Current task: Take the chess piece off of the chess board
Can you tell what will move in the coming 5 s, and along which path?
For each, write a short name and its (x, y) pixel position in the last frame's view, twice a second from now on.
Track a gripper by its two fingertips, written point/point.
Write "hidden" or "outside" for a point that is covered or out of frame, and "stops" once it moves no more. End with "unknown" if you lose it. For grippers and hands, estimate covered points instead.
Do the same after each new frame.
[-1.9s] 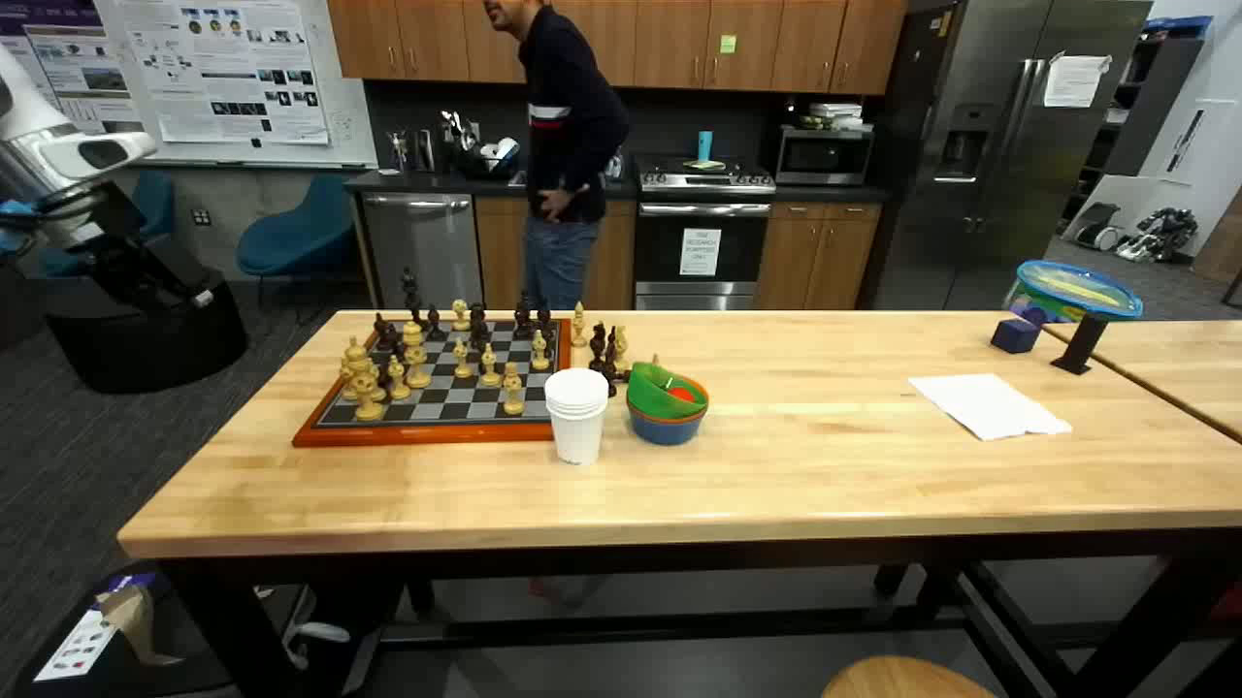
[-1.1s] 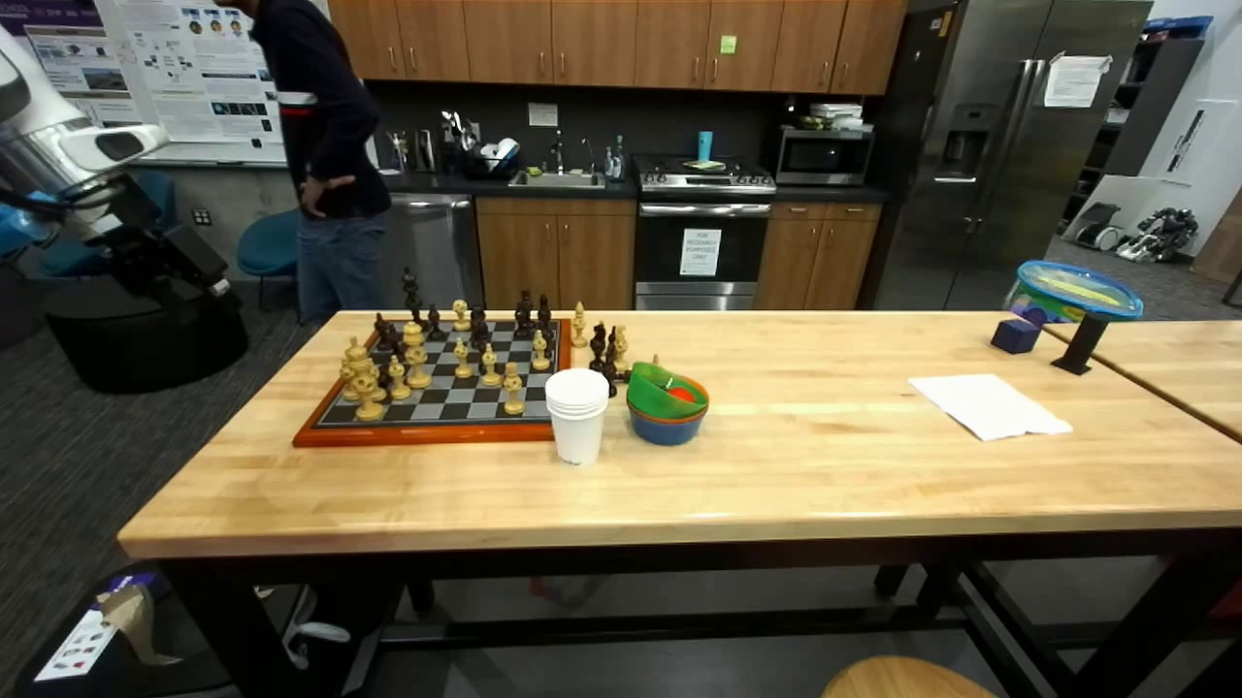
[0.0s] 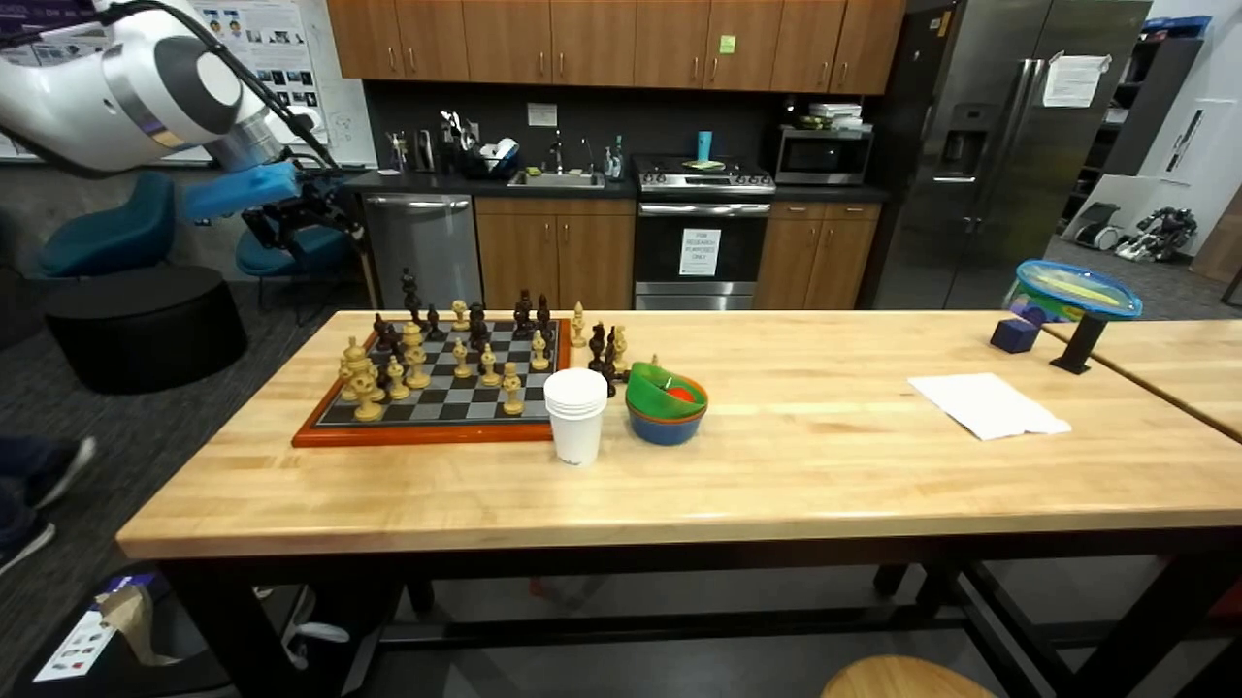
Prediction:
light wooden chess pawn: (460, 314) (460, 314) (460, 314) (460, 314) (460, 314) (460, 314) (460, 314) (460, 314) (458, 314) (469, 303) (492, 258)
gripper: (364, 254)/(312, 266) (378, 247)/(325, 261) (408, 244)/(357, 257) (450, 262)/(402, 270) (474, 273)/(428, 279) (483, 286)/(438, 290) (488, 300)/(443, 302) (486, 311)/(443, 313) (470, 322)/(452, 323) (477, 311)/(463, 312) (500, 261)/(486, 263)

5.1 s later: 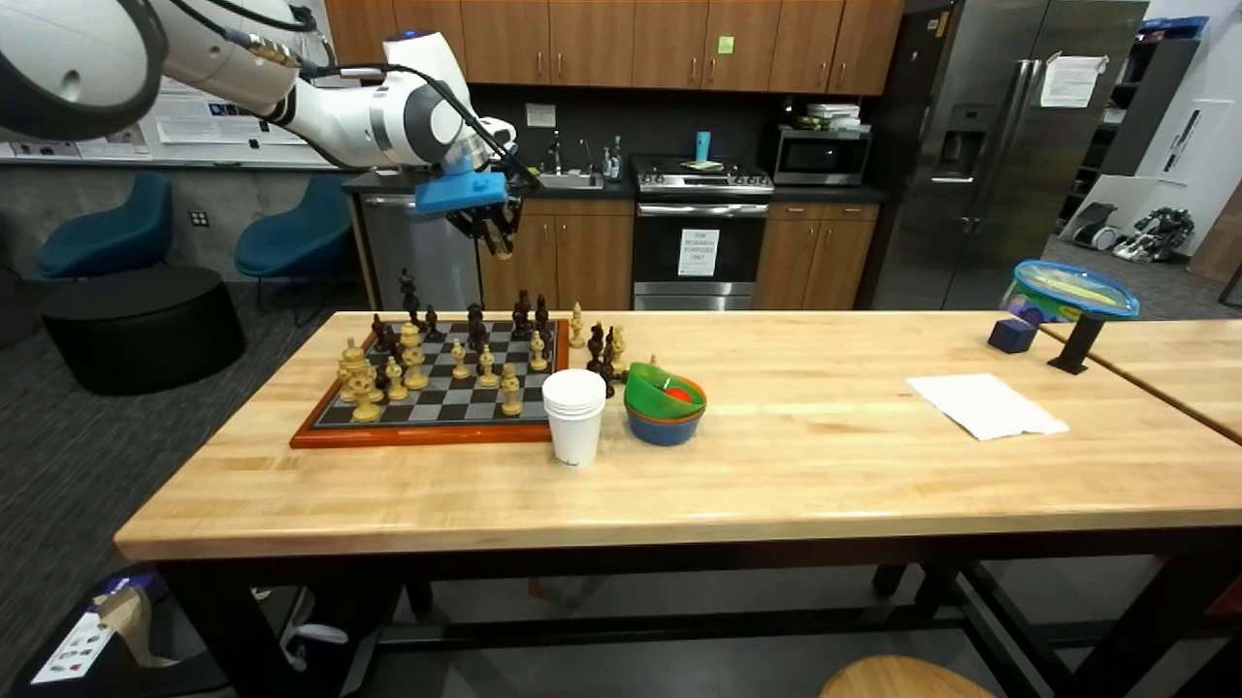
light wooden chess pawn: (499, 244) (555, 235) (554, 238) (583, 254) (612, 280) (634, 301) (640, 322) (640, 336) (637, 340) (627, 361) (627, 361)
gripper: (511, 250)/(497, 252) (568, 241)/(553, 244) (565, 243)/(551, 247) (594, 254)/(579, 258) (624, 289)/(610, 291) (649, 307)/(635, 308) (652, 331)/(638, 330) (653, 342)/(640, 341) (649, 344)/(636, 342) (658, 339)/(625, 335) (665, 317)/(622, 313)

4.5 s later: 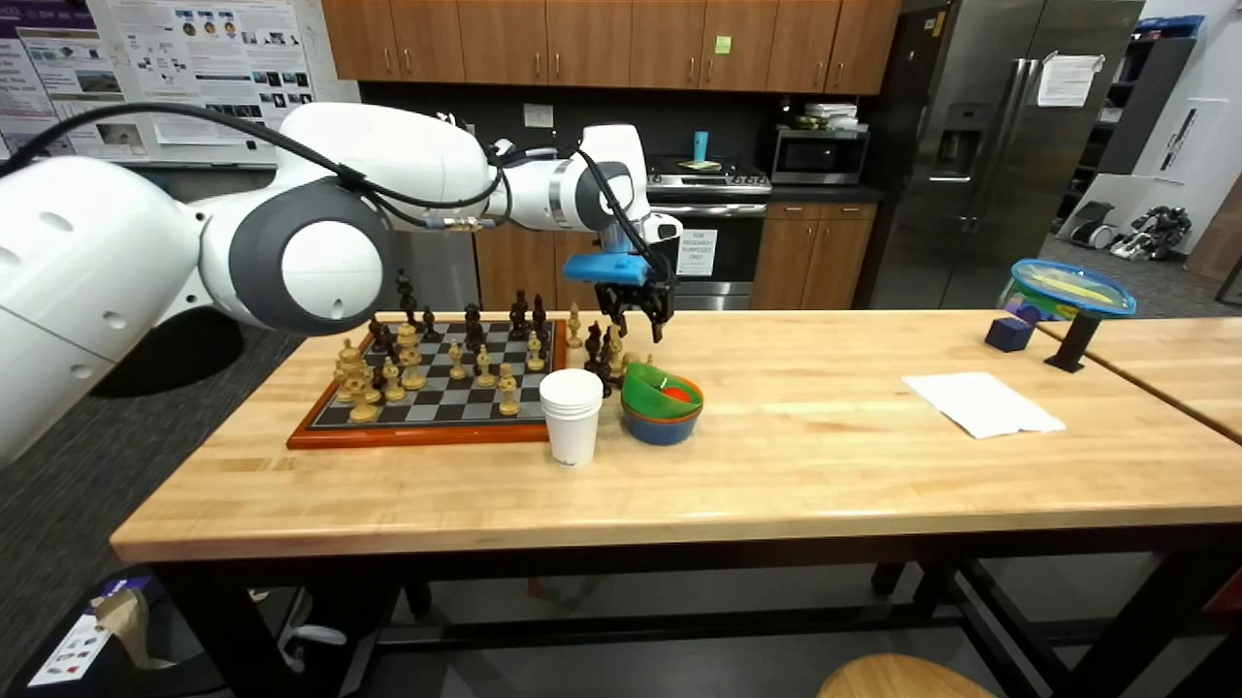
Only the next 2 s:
gripper: (657, 340)/(625, 335) (665, 319)/(622, 314) (649, 266)/(604, 262) (604, 216)/(553, 212) (540, 195)/(484, 189)

